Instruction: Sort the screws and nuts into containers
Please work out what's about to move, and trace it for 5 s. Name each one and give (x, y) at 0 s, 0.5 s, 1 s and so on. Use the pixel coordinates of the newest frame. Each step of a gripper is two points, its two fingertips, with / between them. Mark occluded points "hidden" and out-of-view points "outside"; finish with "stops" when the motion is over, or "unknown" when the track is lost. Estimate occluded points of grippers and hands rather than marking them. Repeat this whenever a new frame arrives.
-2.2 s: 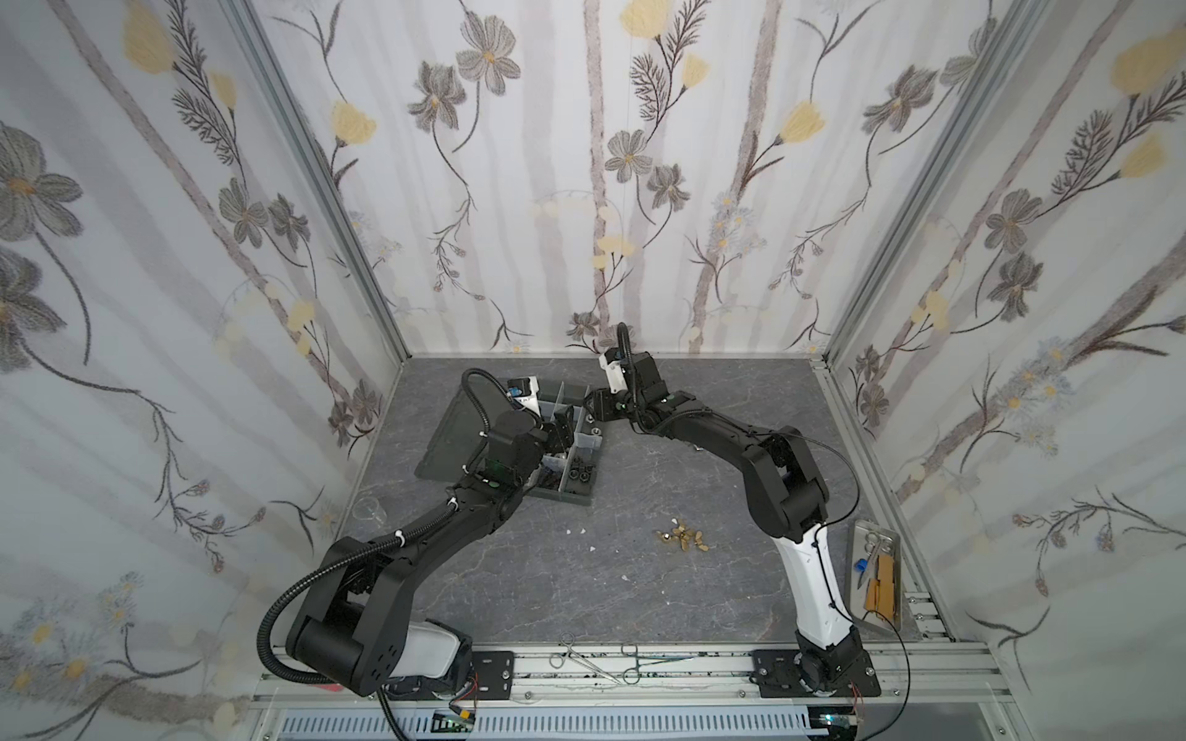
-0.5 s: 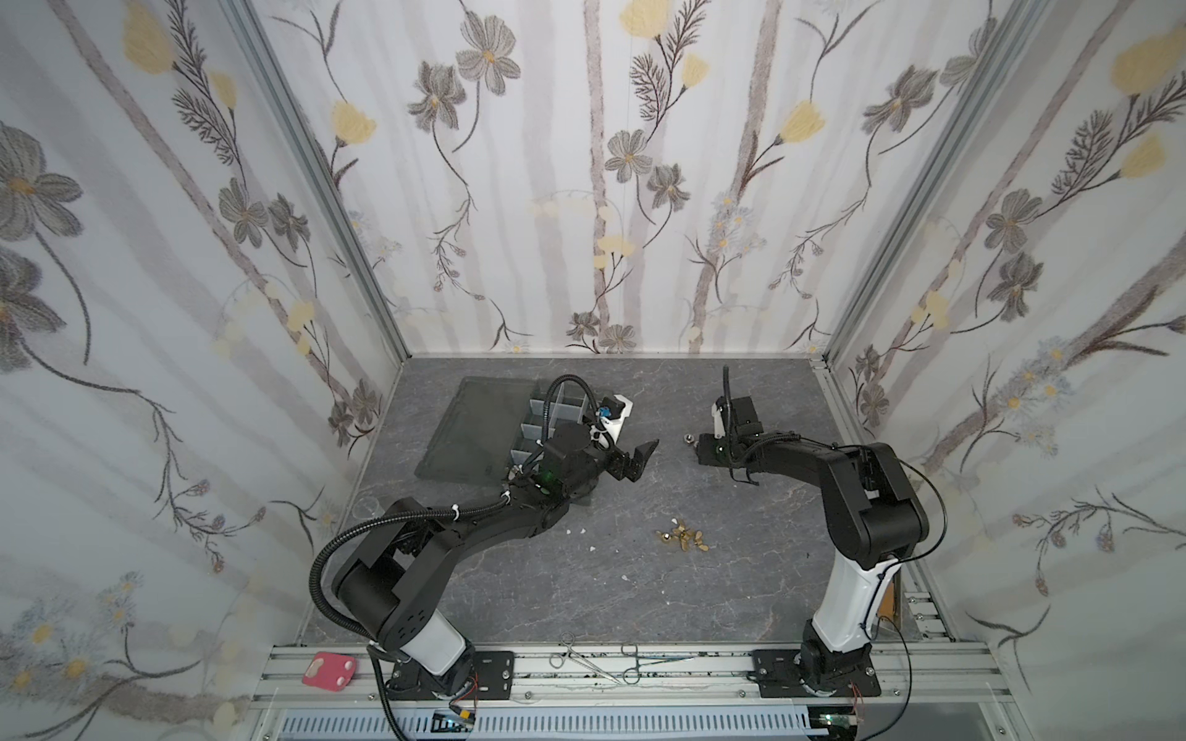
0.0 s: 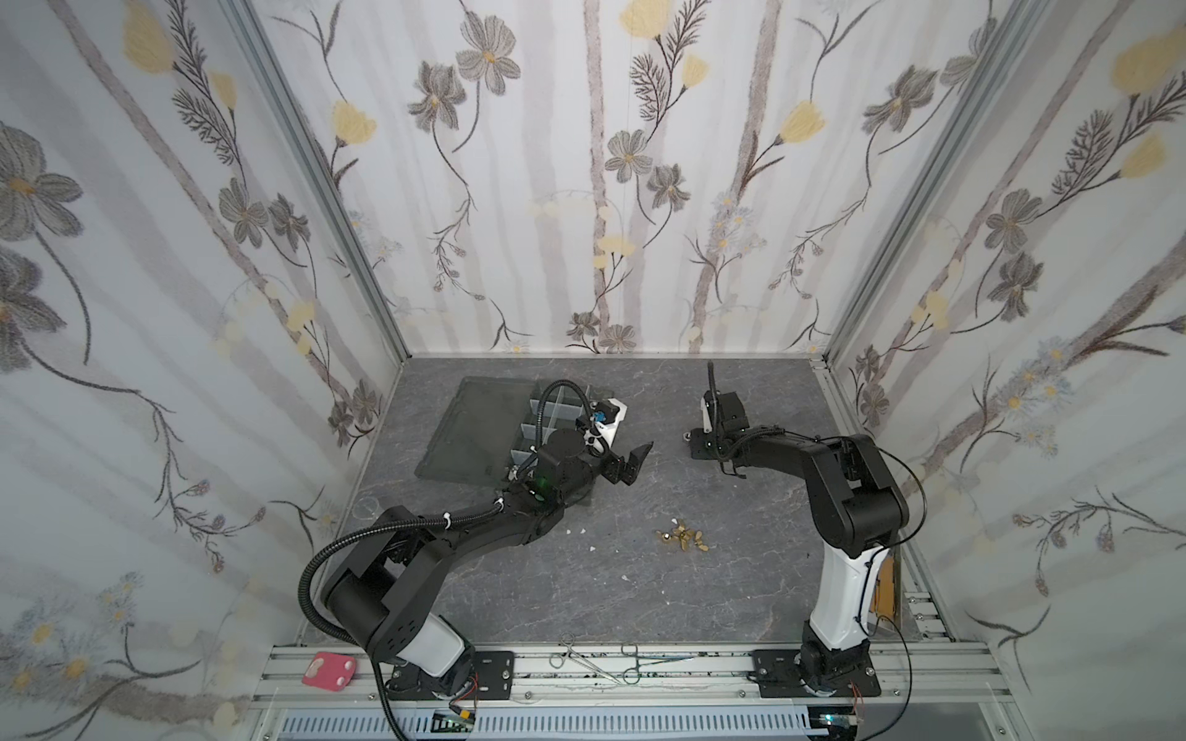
robot's left gripper: (612, 418)/(650, 443) (608, 417)/(646, 442) (568, 414)/(610, 429) (542, 420)/(586, 429) (542, 417)/(587, 426) (607, 420)/(644, 447) (609, 417)/(647, 442) (604, 417)/(642, 441) (602, 418)/(641, 441) (602, 416)/(641, 438) (553, 416)/(596, 424)
robot's right gripper: (694, 443)/(711, 443) (695, 444)/(703, 443) (669, 406)/(677, 406) (595, 390)/(602, 389) (588, 379)/(607, 378) (684, 412)/(707, 414) (681, 423)/(704, 422) (681, 430)/(698, 430) (681, 434)/(695, 433) (685, 437)/(694, 437) (647, 414)/(655, 413)

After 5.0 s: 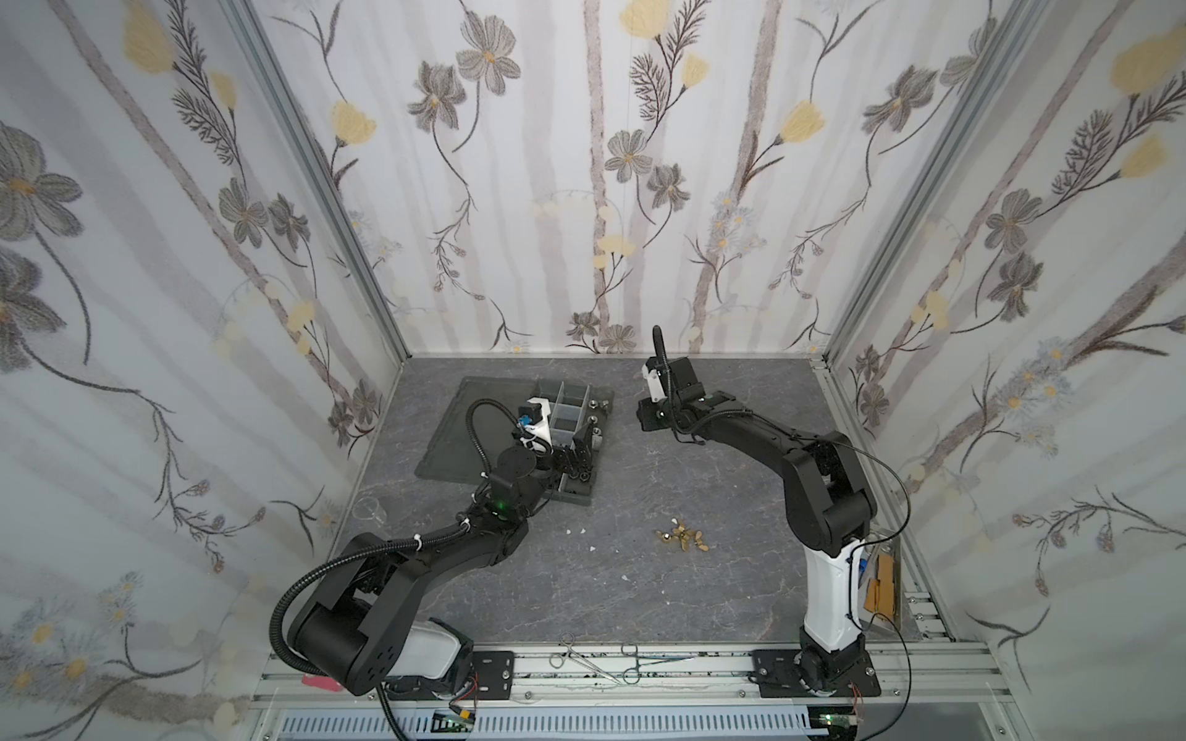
robot's left gripper: (547, 416)/(591, 422) (514, 421)/(560, 416) (561, 411)/(606, 424) (650, 496)/(669, 519) (662, 522)/(678, 554) (666, 528)/(678, 554) (668, 535)/(672, 544) (654, 474)/(660, 482) (660, 501)/(675, 533) (670, 525)/(678, 544) (668, 530)/(669, 533)
robot's right gripper: (641, 412)/(649, 411) (589, 405)/(602, 402) (626, 412)/(649, 406) (711, 472)/(742, 468) (721, 473)/(755, 467) (704, 476)/(739, 466) (699, 500)/(730, 490) (687, 544)/(717, 524) stops

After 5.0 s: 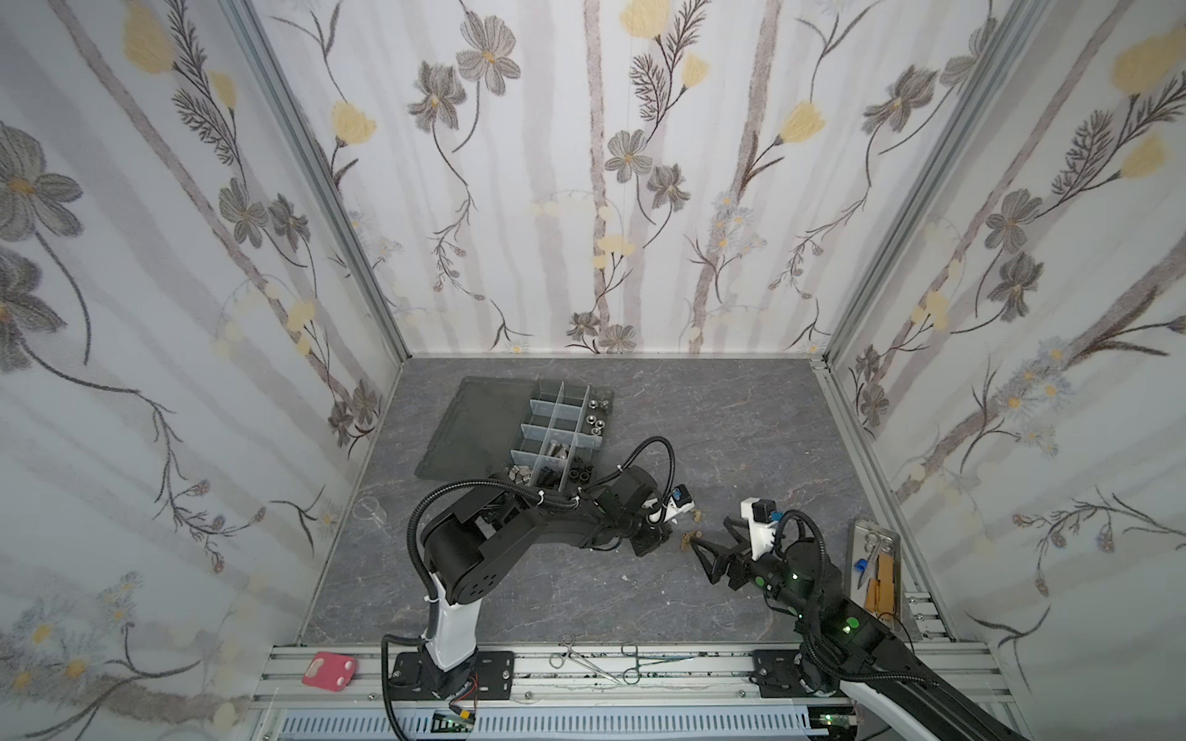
robot's left gripper: (668, 530)/(669, 533) (665, 510)/(666, 512) (649, 507)/(669, 537) (652, 524)/(660, 534) (656, 521)/(660, 527) (644, 449)/(648, 453) (559, 416)/(565, 417) (531, 434)/(537, 434) (526, 438)/(545, 438) (632, 446)/(660, 460) (670, 492)/(697, 519)

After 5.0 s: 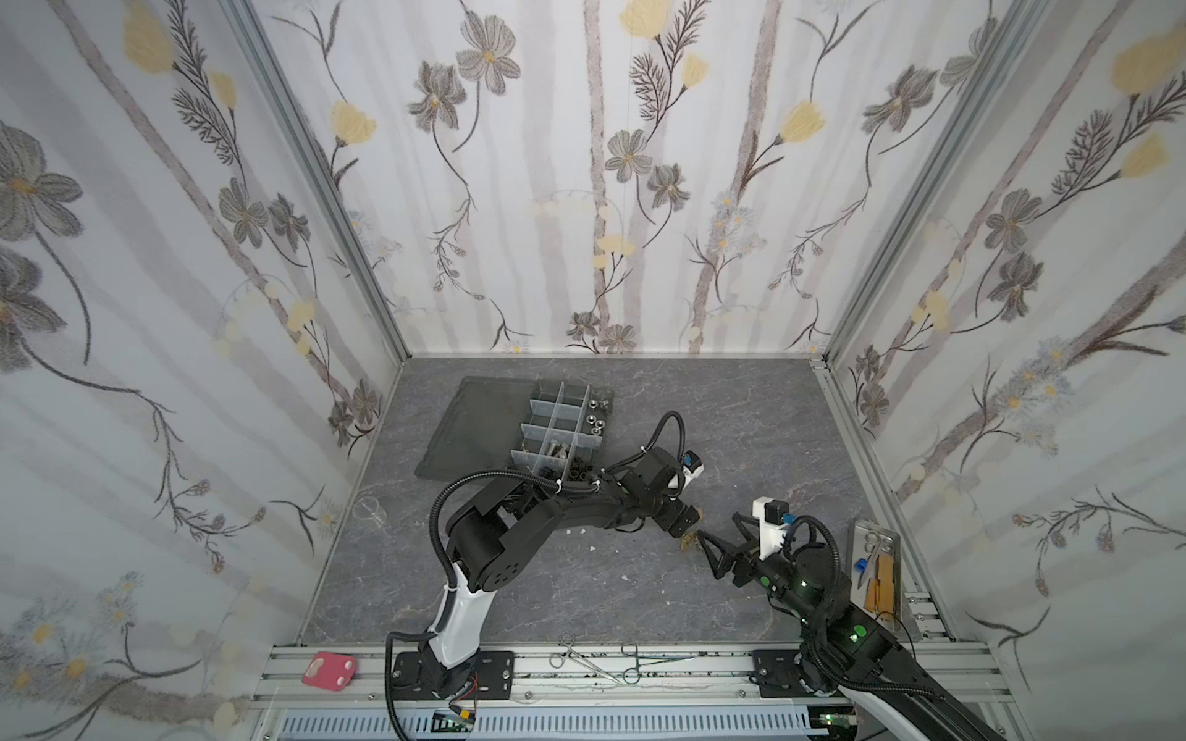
robot's left gripper: (670, 492)/(697, 519) (683, 494)/(701, 515) (653, 481)/(666, 491) (665, 476)/(691, 499) (688, 492)/(704, 507) (694, 493)/(703, 502) (686, 492)/(691, 496) (670, 471)/(674, 474) (604, 423)/(608, 425) (526, 439)/(531, 438) (538, 434)/(561, 435)

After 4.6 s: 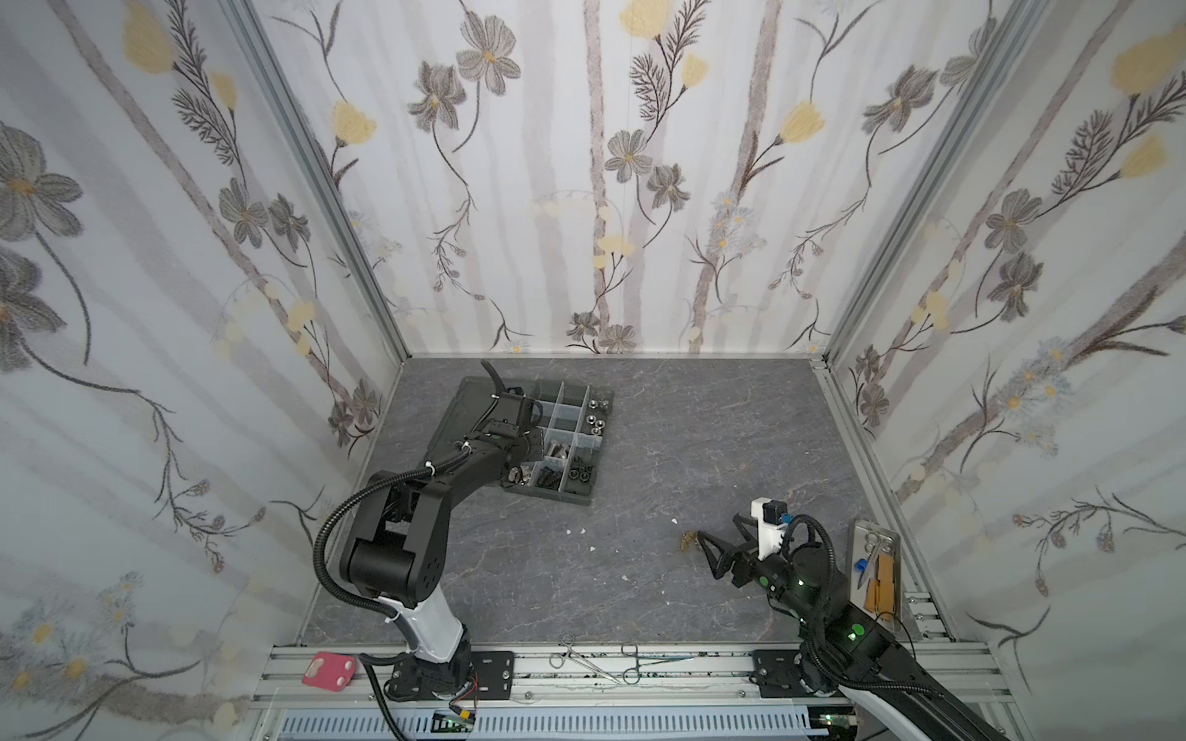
robot's left gripper: (524, 444)/(530, 443) (560, 430)/(583, 434) (655, 488)/(678, 514) (671, 516)/(691, 540) (679, 518)/(694, 538) (677, 524)/(682, 531) (661, 490)/(666, 496) (532, 428)/(540, 428) (520, 446)/(536, 444) (596, 452)/(624, 465) (680, 508)/(701, 542)

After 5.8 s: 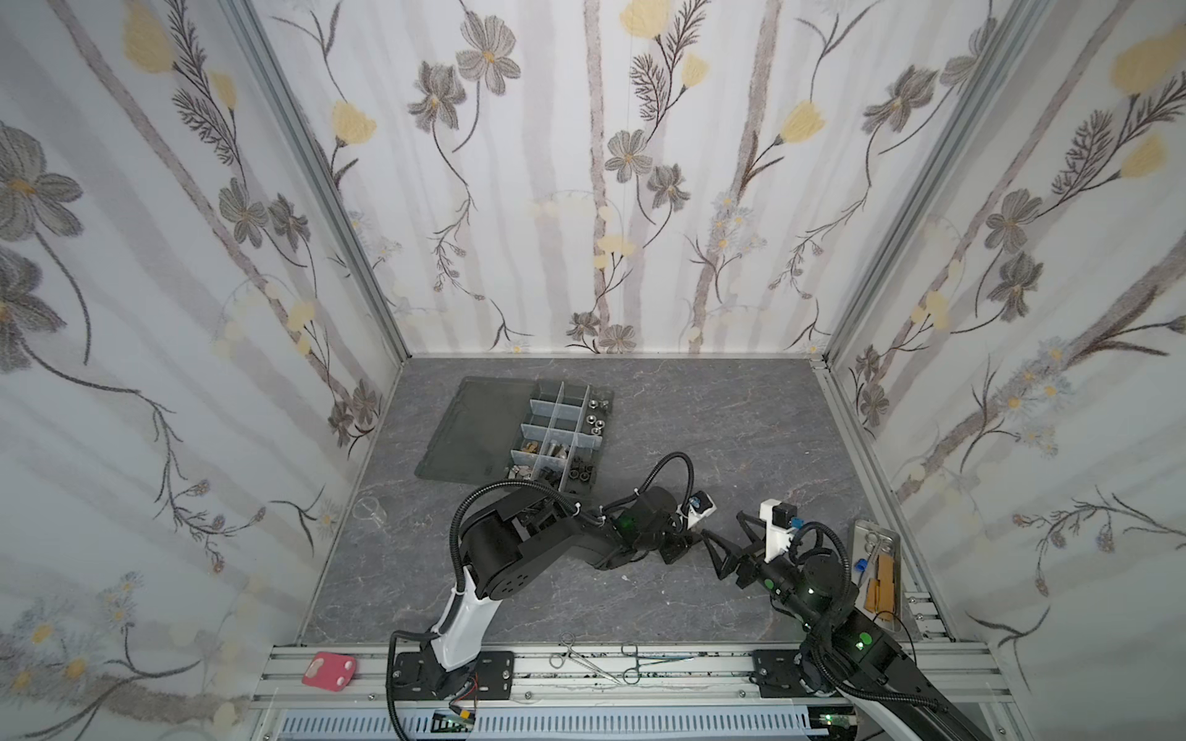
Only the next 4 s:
robot's left gripper: (690, 522)/(699, 537) (673, 510)/(678, 516) (659, 504)/(661, 507) (658, 485)/(660, 488) (584, 425)/(586, 426) (517, 443)/(520, 443) (528, 441)/(542, 441) (487, 430)/(532, 429) (419, 478)/(469, 457)
robot's right gripper: (703, 533)/(736, 517) (702, 533)/(736, 518) (702, 534)/(736, 518) (702, 534)/(735, 519) (645, 498)/(677, 475) (617, 480)/(645, 451) (615, 480)/(642, 450) (649, 461)/(686, 439) (758, 445)/(812, 452)

